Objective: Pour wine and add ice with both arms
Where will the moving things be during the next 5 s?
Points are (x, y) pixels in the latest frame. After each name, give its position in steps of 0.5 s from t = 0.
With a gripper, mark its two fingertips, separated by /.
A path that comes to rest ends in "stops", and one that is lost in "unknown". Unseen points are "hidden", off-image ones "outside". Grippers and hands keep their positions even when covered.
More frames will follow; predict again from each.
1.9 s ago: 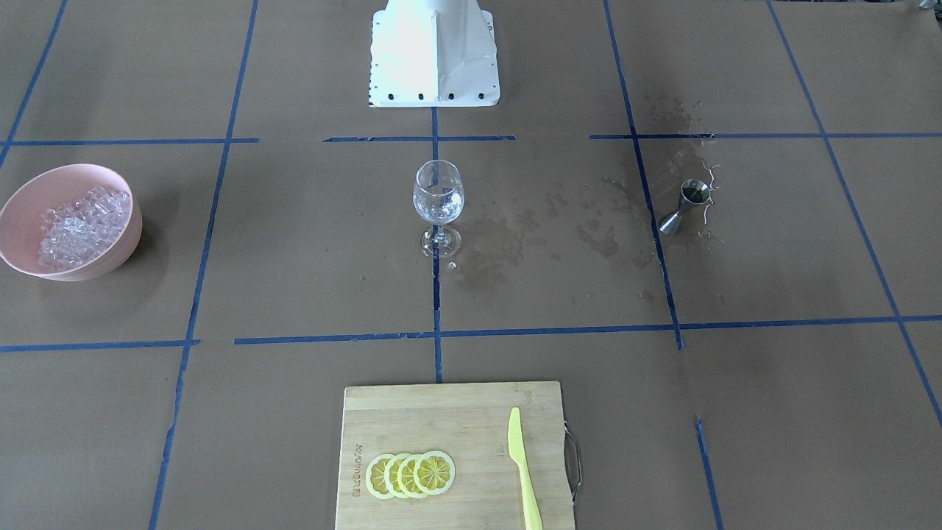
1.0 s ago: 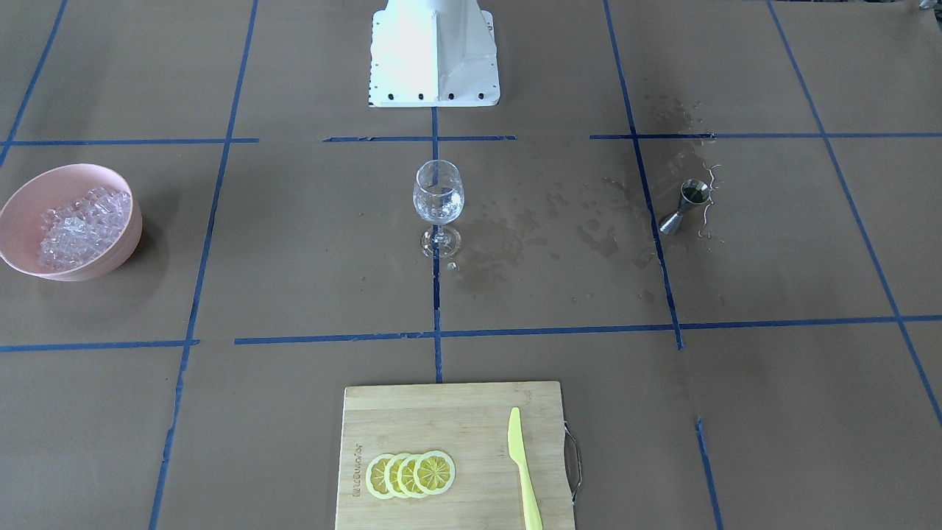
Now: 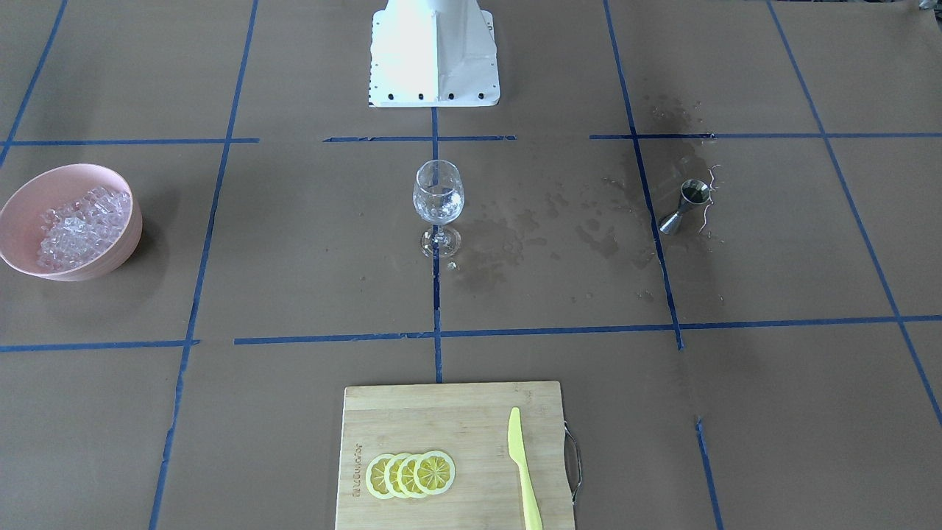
robot's left gripper: outside outside outside/(924, 156) (876, 201)/(817, 175) (792, 215)/(734, 197) (749, 205)/(695, 194) (731, 203)/(679, 194) (720, 207)/(670, 200) (714, 216)/(665, 210) (694, 217)/(665, 213) (688, 216)/(662, 212)

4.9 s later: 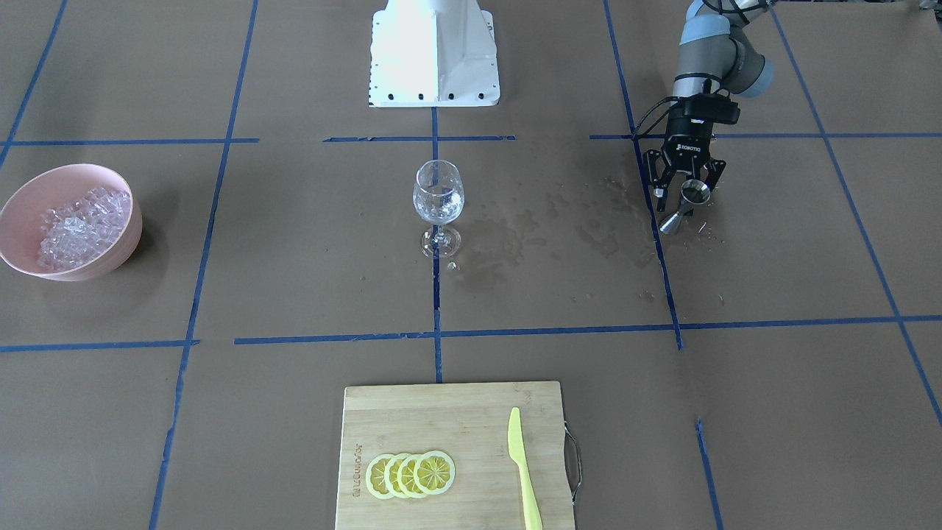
steel jigger: (684, 206) (684, 206) (684, 206) (684, 206) (684, 206) (684, 206) (684, 206) (684, 206) (688, 203) (694, 197) (700, 191)
robot's left gripper: (688, 216)/(662, 212) (689, 216)/(663, 212) (691, 216)/(665, 212) (692, 216)/(666, 212) (694, 217)/(668, 213) (692, 217)/(669, 214) (691, 218)/(673, 215) (692, 218)/(673, 216) (688, 218)/(675, 217) (691, 219)/(680, 217) (699, 210)/(688, 208)

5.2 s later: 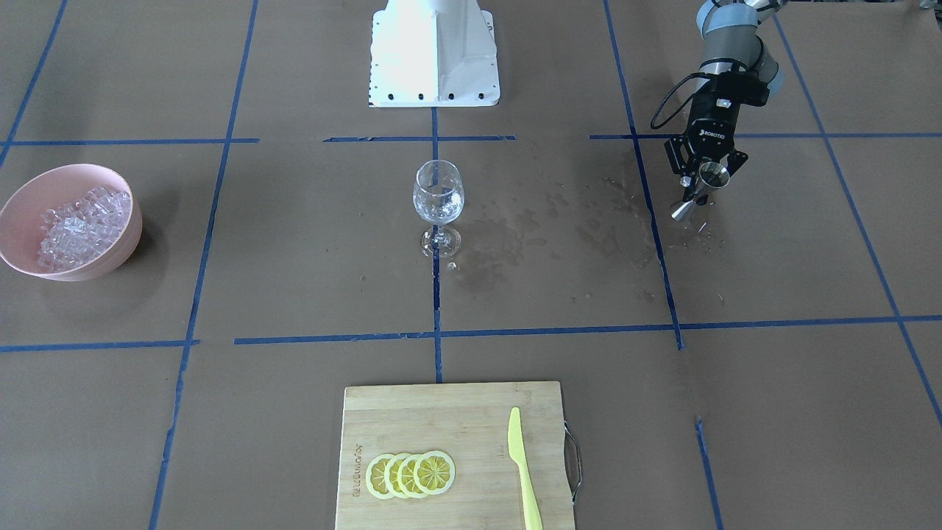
steel jigger: (702, 188) (665, 170) (627, 152) (588, 136) (536, 137) (483, 138) (475, 143) stops
robot's left gripper: (700, 205)/(689, 202) (688, 184)/(675, 181) (630, 153)/(619, 147) (587, 154)/(578, 147) (532, 162)/(524, 154) (482, 156)/(475, 148) (483, 159)/(475, 150) (486, 166)/(479, 158) (484, 170)/(477, 161) (483, 167)/(475, 159) (487, 159)/(479, 151)

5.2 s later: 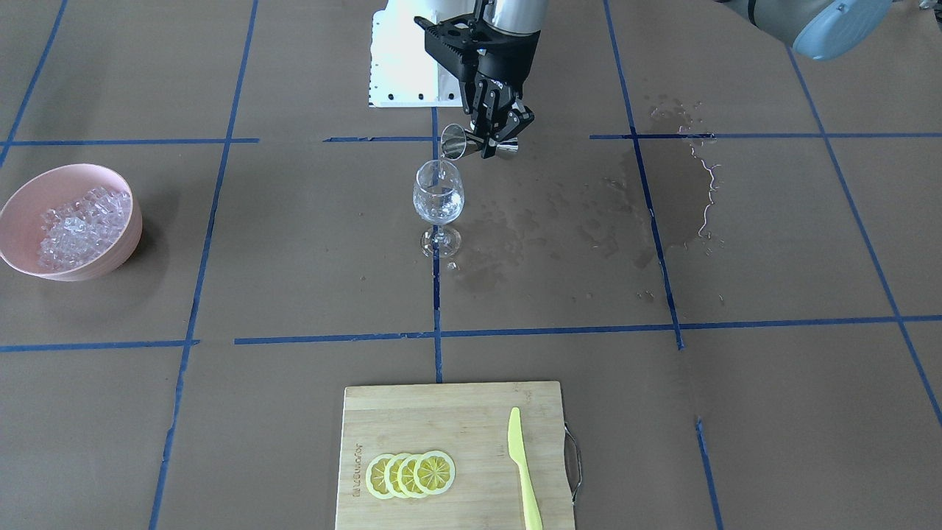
steel jigger: (477, 144) (475, 144) (474, 144) (473, 144) (474, 145) (475, 146) (475, 148) (475, 148) (475, 147) (486, 146) (514, 148)
robot's left gripper: (488, 158)/(479, 150) (488, 153)/(479, 146) (489, 148)/(481, 141) (485, 156)/(476, 149) (488, 160)/(480, 153) (489, 156)/(481, 149) (489, 157)/(482, 151) (491, 157)/(483, 151) (491, 156)/(484, 150) (491, 155)/(484, 149) (506, 145)/(498, 139)

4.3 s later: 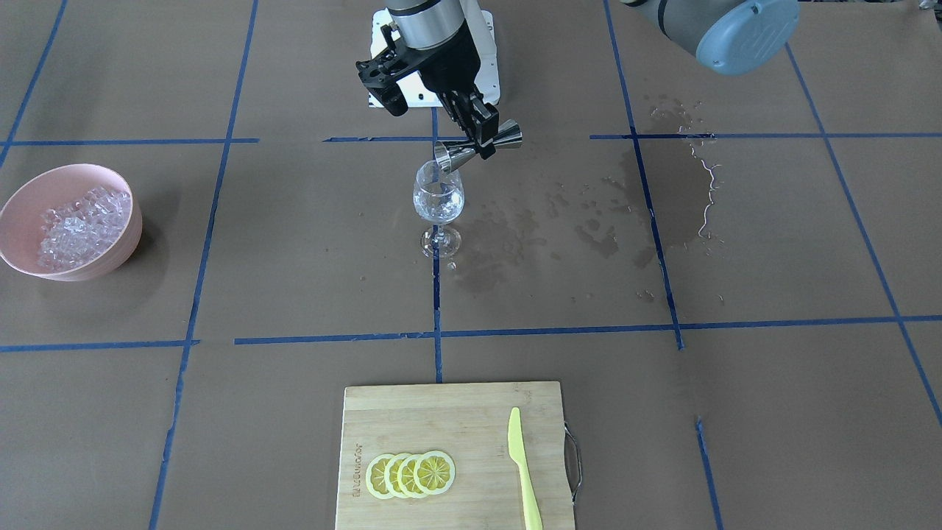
steel jigger: (475, 146) (504, 147) (532, 149) (566, 153) (648, 176) (663, 184) (677, 192) stops
robot's left gripper: (491, 156)/(483, 150) (499, 147)/(492, 141) (530, 155)/(521, 149) (575, 169)/(564, 163) (651, 196)/(637, 191) (704, 216)/(690, 212) (702, 216)/(690, 213) (687, 213)/(675, 211) (683, 213)/(672, 211) (682, 213)/(670, 211) (695, 211)/(659, 204)

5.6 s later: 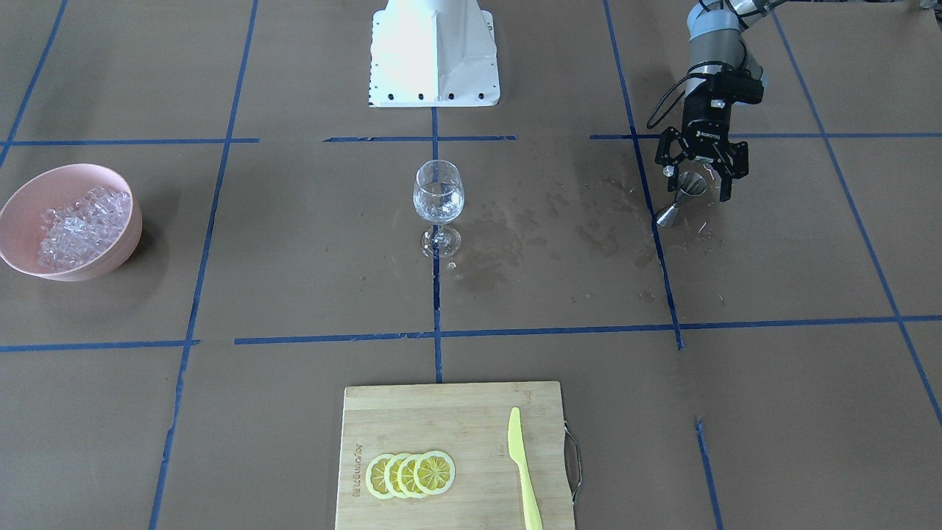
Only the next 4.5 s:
robot's left gripper: (723, 200)/(674, 191) (727, 184)/(675, 172) (725, 178)/(668, 160) (775, 238)/(710, 218) (927, 291)/(845, 261) outside outside outside stops

